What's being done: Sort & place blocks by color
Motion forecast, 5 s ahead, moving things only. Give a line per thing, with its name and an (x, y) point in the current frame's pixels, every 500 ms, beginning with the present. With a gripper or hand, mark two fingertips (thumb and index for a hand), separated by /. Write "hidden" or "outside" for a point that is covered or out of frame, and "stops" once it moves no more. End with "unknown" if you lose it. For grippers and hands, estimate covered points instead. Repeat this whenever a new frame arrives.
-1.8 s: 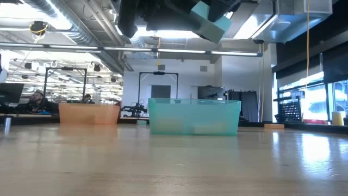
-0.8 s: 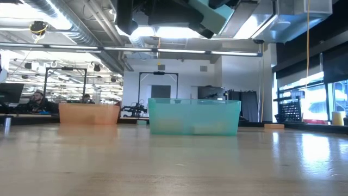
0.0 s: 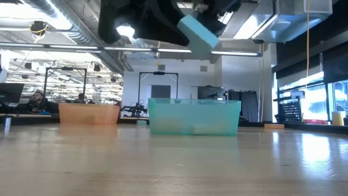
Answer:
teal rectangular block: (198, 36) (163, 39) (81, 20) hidden hidden hidden hidden hidden hidden hidden hidden
robot's left gripper: (195, 35)/(189, 42) (162, 39)/(157, 43) (93, 23)/(86, 14) outside outside outside outside (14, 43)/(18, 33) (75, 53)/(81, 52) (101, 54)/(108, 52) (111, 56)/(118, 53)
robot's right gripper: (219, 10)/(206, 36) (232, 26)/(224, 43) (229, 18)/(223, 32) (215, 12)/(208, 24) (209, 9)/(204, 21) (208, 8)/(203, 21) (209, 9)/(204, 21) (190, 41)/(194, 49) (182, 83)/(191, 87) (183, 107)/(190, 108) (182, 120)/(189, 120)

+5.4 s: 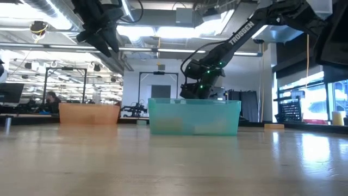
robot's left gripper: (111, 57)/(118, 53) (111, 57)/(118, 53) (112, 56)/(117, 54) (113, 56)/(116, 54) (112, 56)/(115, 55) (112, 56)/(115, 54) (133, 66)/(139, 65) (157, 93)/(164, 88) (157, 114)/(164, 110) (161, 121)/(168, 118) (163, 118)/(169, 117)
robot's right gripper: (186, 120)/(190, 121) (189, 119)/(192, 121) (202, 98)/(202, 101) (203, 86)/(203, 90) (201, 100)/(202, 105) (198, 99)/(199, 104) (186, 67)/(186, 72) (201, 52)/(202, 56) (205, 55)/(206, 59) stops

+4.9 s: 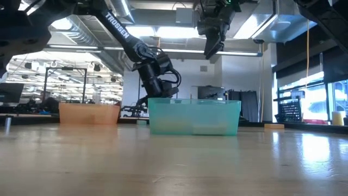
pale pink block: hidden hidden hidden hidden (103, 87) (102, 96) (101, 102) hidden hidden hidden hidden
robot's left gripper: (163, 118)/(169, 117) (166, 120)/(168, 119) (165, 119)/(167, 119) (156, 101)/(157, 101) (112, 77)/(113, 78) (101, 98)/(103, 99) (103, 100)/(104, 101) (101, 100)/(103, 101) (99, 100)/(104, 101) (118, 90)/(122, 90) (134, 73)/(138, 72)
robot's right gripper: (205, 55)/(206, 59) (205, 55)/(206, 59) (205, 55)/(206, 59) (205, 55)/(206, 59) (205, 55)/(206, 59) (202, 55)/(203, 58) (202, 55)/(203, 58) (202, 55)/(203, 58) (203, 55)/(204, 59) (228, 79)/(229, 81) (262, 113)/(261, 112)

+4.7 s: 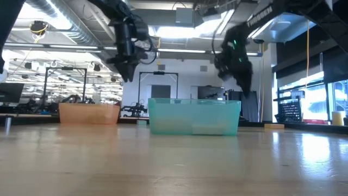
orange block: (274, 126) (274, 126) (274, 126) (276, 126) (277, 126) (278, 126) (278, 126) (269, 120) (236, 98) (210, 92) (194, 100)
robot's left gripper: (127, 83)/(131, 82) (136, 71)/(140, 70) (136, 71)/(140, 70) (136, 71)/(140, 70) (136, 71)/(139, 70) (136, 71)/(139, 70) (137, 71)/(140, 70) (138, 70)/(141, 70) (136, 71)/(140, 70) (132, 72)/(135, 71) (131, 72)/(134, 71)
robot's right gripper: (244, 94)/(245, 96) (266, 117)/(265, 116) (271, 122)/(269, 121) (267, 124)/(265, 123) (270, 125)/(271, 123) (268, 126)/(270, 125) (269, 131)/(271, 130) (258, 125)/(259, 124) (229, 100)/(230, 101) (195, 77)/(195, 82) (182, 95)/(183, 100)

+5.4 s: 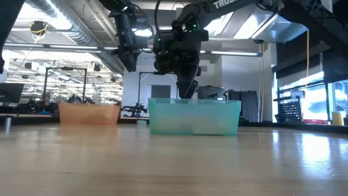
human hand: outside outside outside outside outside outside outside outside (10, 30)/(3, 85) (7, 56)/(3, 110) (3, 48)/(3, 100)
robot's left gripper: (131, 72)/(134, 71) (131, 72)/(135, 71) (142, 93)/(148, 92) (139, 111)/(145, 111) (138, 111)/(144, 110) (142, 110)/(148, 110) (145, 110)/(151, 109) (138, 115)/(150, 113) (136, 124)/(149, 122) (136, 124)/(149, 123) (138, 125)/(152, 123)
robot's right gripper: (182, 96)/(184, 105) (192, 77)/(193, 87) (208, 59)/(209, 64) (215, 53)/(210, 59) (215, 54)/(210, 59) (215, 54)/(210, 59) (211, 53)/(206, 58) stops

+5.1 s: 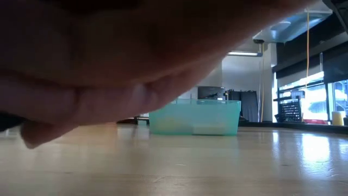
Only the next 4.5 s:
teal rectangular block: (141, 122) (142, 122) hidden hidden (143, 103) (132, 74) (102, 42) hidden hidden hidden
human hand: (3, 46)/(3, 98) (3, 71)/(3, 122) (46, 98)/(3, 155) outside outside outside outside outside outside outside
robot's left gripper: (138, 124)/(151, 123) (140, 124)/(147, 124) (141, 124)/(148, 124) (145, 125)/(152, 124) (149, 107)/(154, 106) (133, 77)/(136, 76) (103, 46)/(105, 43) (39, 30)/(42, 25) outside outside
robot's right gripper: (209, 53)/(205, 57) (209, 53)/(205, 57) (209, 53)/(205, 57) (209, 53)/(205, 57) (208, 53)/(204, 57) (200, 49)/(197, 52) (206, 35)/(198, 41) (214, 21)/(199, 29) (219, 6)/(199, 14) (220, 5)/(199, 13)

